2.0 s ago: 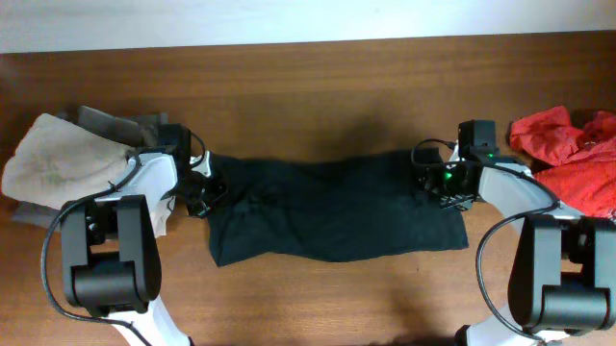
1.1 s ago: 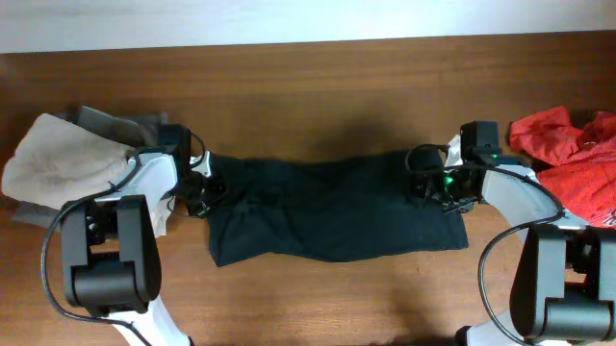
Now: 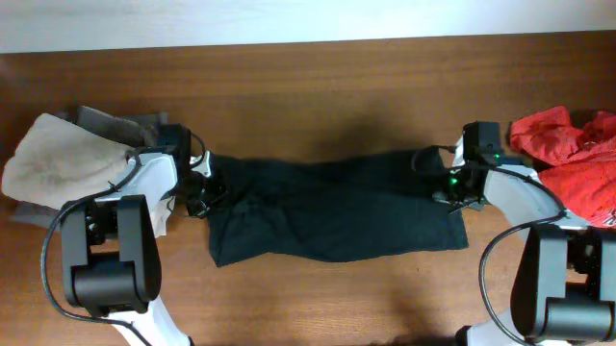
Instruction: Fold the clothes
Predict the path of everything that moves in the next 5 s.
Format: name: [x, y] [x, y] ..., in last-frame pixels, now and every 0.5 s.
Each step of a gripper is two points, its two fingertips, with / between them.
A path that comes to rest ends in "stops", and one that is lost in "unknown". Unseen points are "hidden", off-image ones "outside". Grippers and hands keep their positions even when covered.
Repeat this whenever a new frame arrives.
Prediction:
robot's left gripper: [236, 205]/[236, 205] [236, 214]/[236, 214] [217, 213]/[230, 206] [207, 201]/[222, 194] [183, 179]/[203, 174] [189, 189]/[214, 185] stops
robot's right gripper: [442, 196]/[442, 196] [448, 190]/[451, 191] [446, 190]/[453, 193] [442, 188]/[463, 198] [450, 190]/[476, 209] [443, 198]/[468, 217] [443, 187]/[475, 203] [435, 178]/[462, 186] [424, 189]/[441, 194] [425, 197]/[434, 200] [428, 186]/[445, 193]

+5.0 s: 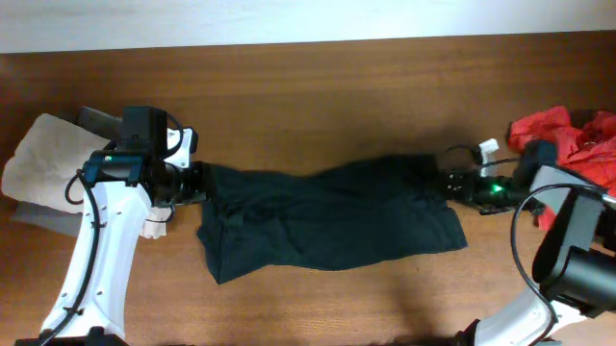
dark green garment: [330, 216] [337, 217] [345, 217] [355, 214] [353, 211] [331, 215] [310, 216] [304, 215] stops
robot's left gripper: [188, 192]/[214, 188] [190, 192]/[216, 188] [191, 193]/[217, 189] [191, 193]/[217, 189] [190, 193]/[216, 189] [173, 181]/[202, 176] stops
robot's right gripper: [428, 186]/[445, 193] [429, 188]/[447, 196] [424, 201]/[425, 201] [469, 182]/[469, 183] [450, 173]/[450, 173] [372, 189]/[373, 189] [295, 204]/[296, 204] [248, 204]/[271, 197] [321, 190]/[334, 189] [330, 221]/[331, 221] [258, 263]/[258, 263]

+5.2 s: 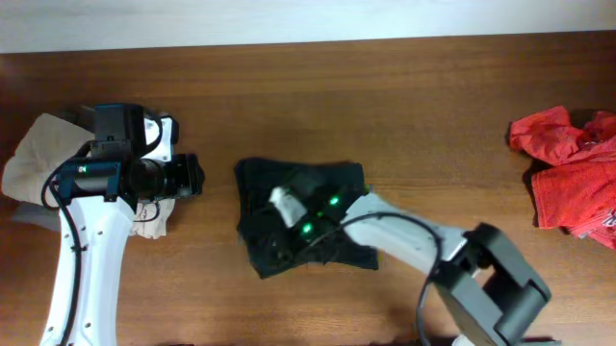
robot's left gripper: [171, 182]/[201, 176] [171, 181]/[201, 175] [171, 181]/[201, 175] [171, 181]/[201, 175] [183, 179]/[201, 176] [237, 177]/[260, 179] [254, 221]/[273, 222] [248, 245]/[271, 245] [260, 246]/[260, 246] [256, 249]/[256, 249] [251, 249]/[267, 248]
robot's right gripper: [266, 266]/[276, 262] [305, 234]/[324, 232] [298, 246]/[302, 245] [274, 290]/[282, 285] [305, 228]/[317, 227] [358, 196]/[380, 199] [368, 229]/[387, 231] [370, 253]/[394, 253] [377, 255]/[391, 255] [373, 256]/[391, 257] [363, 259]/[376, 259]

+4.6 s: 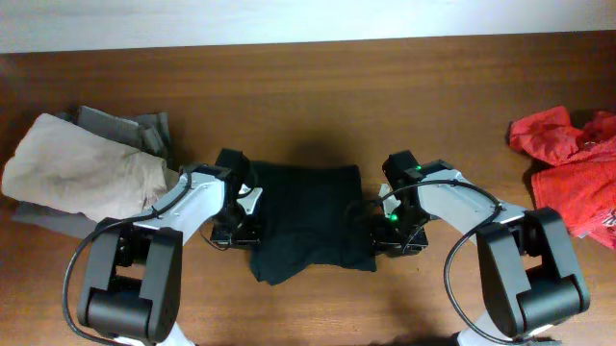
robot's left gripper: [256, 249]/[256, 249] [250, 249]/[267, 248] [252, 250]/[257, 250] [246, 249]/[246, 249] [229, 244]/[241, 243] [232, 207]/[245, 207] [265, 174]/[265, 174] [265, 179]/[265, 179] [254, 146]/[258, 147] [235, 172]/[240, 173] [257, 260]/[264, 262]
robot's right gripper: [371, 256]/[390, 257] [363, 260]/[370, 260] [372, 258]/[372, 258] [381, 259]/[381, 259] [379, 258]/[391, 257] [381, 231]/[395, 231] [358, 230]/[360, 230] [378, 257]/[379, 257] [381, 229]/[381, 229] [360, 193]/[363, 193] [347, 185]/[347, 185]

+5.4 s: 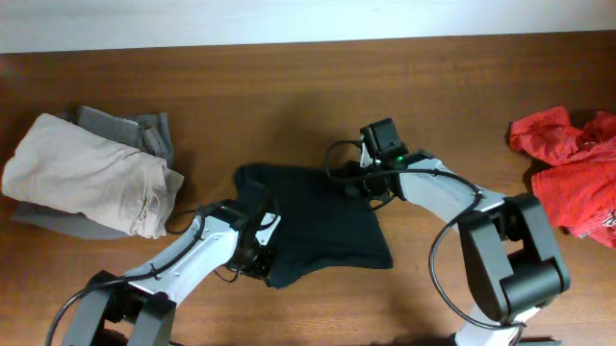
dark green garment: [311, 221] [311, 221] [310, 221] [310, 221] [310, 221] [323, 221] [351, 219] [352, 215] [346, 216] stops
robot's left gripper: [259, 270]/[266, 272] [265, 274]/[272, 276] [258, 223]/[288, 230] [227, 165]/[265, 170] [208, 155]/[249, 158] [205, 157]/[247, 160] [205, 158]/[247, 161] [204, 158]/[247, 161] [192, 155]/[239, 157] stops
robot's right gripper: [346, 188]/[346, 188] [351, 157]/[351, 157] [380, 172]/[400, 178] [367, 201]/[386, 198] [357, 207]/[373, 203] [359, 217]/[360, 217] [409, 198]/[410, 198] [353, 203]/[356, 202] [312, 235]/[324, 229] [347, 197]/[367, 193] [377, 180]/[400, 180]

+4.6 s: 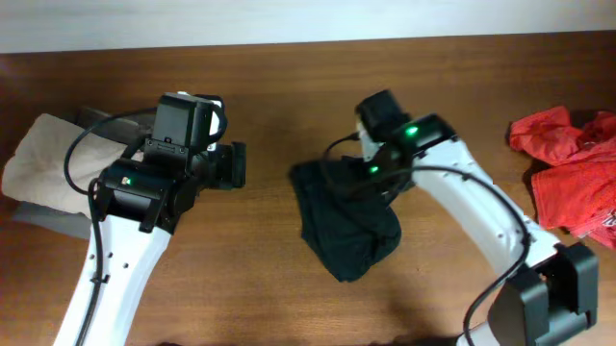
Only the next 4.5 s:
dark green garment: [346, 216] [346, 216] [346, 216] [344, 217] [342, 221] [340, 226] [340, 227] [340, 227] [339, 227] [328, 225]
robot's right gripper: [353, 192]/[376, 187] [385, 181]/[407, 182] [375, 215]/[386, 215] [377, 223]/[382, 223] [338, 264]/[342, 262] [332, 277]/[346, 270] [357, 243]/[375, 239] [344, 274]/[351, 272] [345, 206]/[361, 203] [328, 199]/[334, 200]

